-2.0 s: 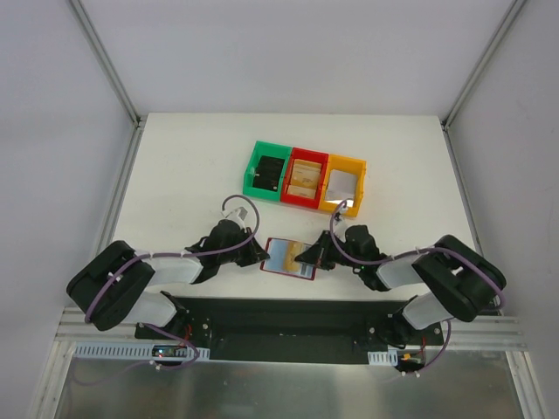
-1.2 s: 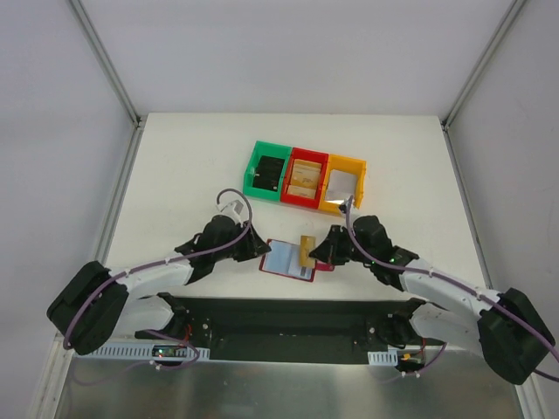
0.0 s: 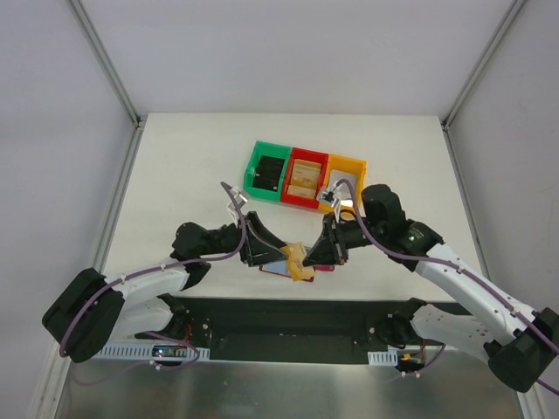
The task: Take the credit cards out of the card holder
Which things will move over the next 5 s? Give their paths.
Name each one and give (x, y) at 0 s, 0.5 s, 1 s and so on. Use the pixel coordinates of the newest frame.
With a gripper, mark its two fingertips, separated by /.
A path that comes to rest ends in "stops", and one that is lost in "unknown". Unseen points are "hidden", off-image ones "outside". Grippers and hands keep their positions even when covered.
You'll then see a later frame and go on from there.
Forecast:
gold credit card: (298, 261) (299, 261) (298, 255) (294, 251) (299, 241) (314, 208) (314, 179) (306, 174) (305, 177) stops
robot's left gripper: (289, 247)/(287, 254) (291, 253)/(291, 253) (289, 249)/(289, 249) (286, 244)/(286, 244) (286, 241)/(285, 247) (251, 219)/(256, 226) (249, 228)/(257, 230) (246, 233)/(256, 235) stops
robot's right gripper: (303, 262)/(303, 262) (301, 264)/(302, 262) (300, 256)/(302, 252) (297, 246)/(297, 245) (297, 245)/(297, 245) (318, 181)/(318, 181) (315, 169)/(315, 169) (307, 174)/(307, 174) (305, 179)/(305, 179) stops

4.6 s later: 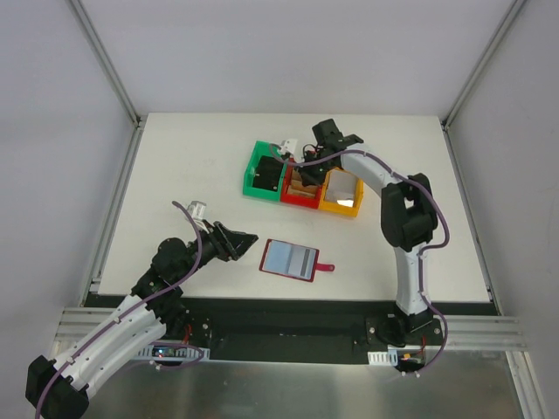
robot's left gripper: (246, 233)/(256, 235) (245, 232)/(255, 234) (245, 232)/(255, 234) (245, 232)/(255, 234) (245, 233)/(255, 235) (245, 234)/(256, 235) (260, 251)/(273, 253) (271, 251)/(283, 253) (274, 252)/(286, 255) (279, 255)/(290, 258) (280, 257)/(291, 260)
robot's right gripper: (304, 184)/(304, 184) (304, 181)/(304, 181) (305, 179)/(305, 179) (306, 177)/(306, 177) (309, 173)/(310, 171) (315, 146)/(318, 142) (308, 229)/(331, 214) (312, 243)/(335, 241) (321, 260)/(336, 261) (321, 267)/(329, 269) (326, 268)/(326, 268)

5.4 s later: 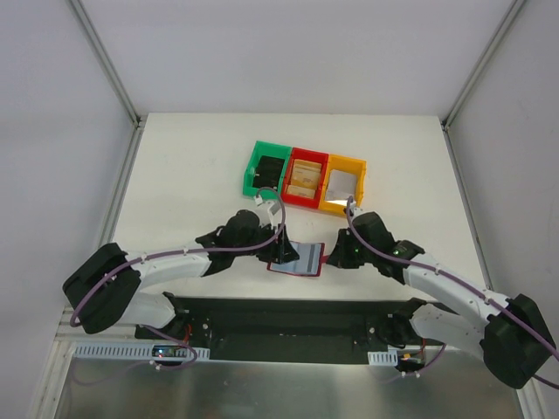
robot's left gripper: (288, 254)/(299, 256) (295, 255)/(308, 258) (298, 253)/(311, 257) (301, 254)/(313, 258) (297, 252)/(309, 256) (301, 252)/(313, 258) (305, 254)/(314, 259) (300, 250)/(310, 255) (294, 245)/(307, 250) (288, 239)/(305, 247) (288, 239)/(305, 247)

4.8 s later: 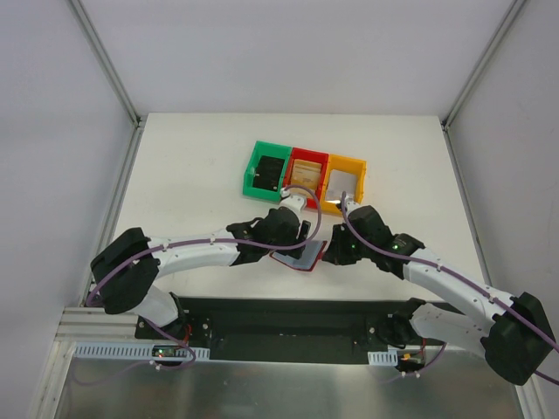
robot's left gripper: (287, 237)/(304, 245) (285, 243)/(301, 251) (282, 244)/(299, 250) (285, 247)/(298, 251) (279, 245)/(295, 249) (286, 249)/(296, 251) (295, 255)/(306, 259) (311, 263)/(321, 271) (311, 246)/(322, 256) (277, 237)/(291, 241) (272, 240)/(286, 242)
robot's right gripper: (324, 257)/(324, 257) (324, 258)/(324, 258) (324, 259)/(324, 259) (324, 260)/(324, 260) (324, 261)/(324, 261) (324, 261)/(324, 261) (324, 261)/(324, 261) (324, 262)/(324, 262) (326, 265)/(326, 265) (327, 265)/(339, 264) (318, 268)/(331, 268)

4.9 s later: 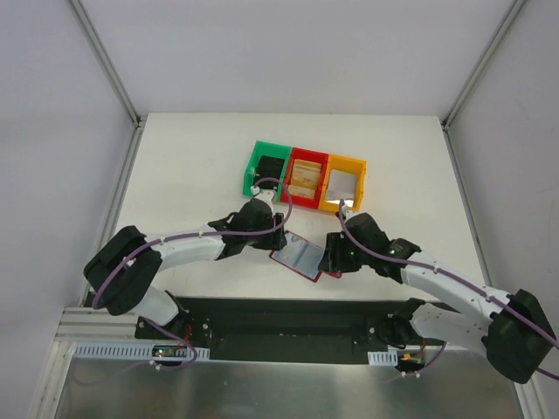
robot's left gripper: (272, 240)/(286, 242) (276, 245)/(289, 247) (275, 251)/(283, 252) (265, 259)/(277, 259) (265, 249)/(278, 250) (283, 253)/(286, 253) (280, 256)/(281, 256) stops
robot's right gripper: (320, 267)/(331, 266) (320, 264)/(335, 266) (316, 250)/(327, 251) (315, 246)/(328, 247) (317, 237)/(330, 236) (300, 245)/(308, 245) (294, 249)/(301, 249) (291, 248)/(297, 248) stops

